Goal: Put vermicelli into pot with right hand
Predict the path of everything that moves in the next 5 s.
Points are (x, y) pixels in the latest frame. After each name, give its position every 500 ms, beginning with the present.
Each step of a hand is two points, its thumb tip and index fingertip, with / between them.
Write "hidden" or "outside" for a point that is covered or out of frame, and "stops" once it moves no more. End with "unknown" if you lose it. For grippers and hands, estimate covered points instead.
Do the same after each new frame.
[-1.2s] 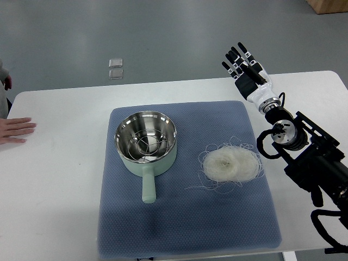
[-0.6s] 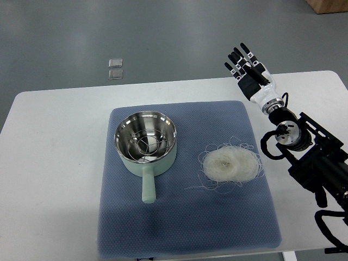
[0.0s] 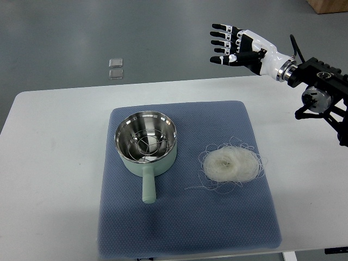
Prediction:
white vermicelli bundle: (231, 164) (231, 164) (231, 164) (231, 164) (231, 165) (232, 165) (238, 146) (233, 85) (186, 61) (160, 100) (142, 135)
black and white robot hand: (212, 60)/(213, 26) (252, 106)/(227, 78) (251, 134)/(227, 107) (244, 159)/(223, 130) (235, 165)/(215, 135) (229, 170)/(213, 143) (231, 141)/(223, 127) (227, 75)/(219, 60) (178, 51)/(168, 35) (153, 92)/(142, 79) (136, 129)/(123, 116)

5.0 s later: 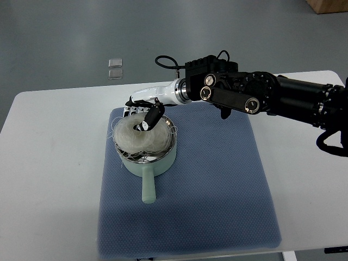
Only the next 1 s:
black and white robot hand: (135, 128)/(125, 116) (160, 95)/(147, 70) (196, 24)/(199, 0)

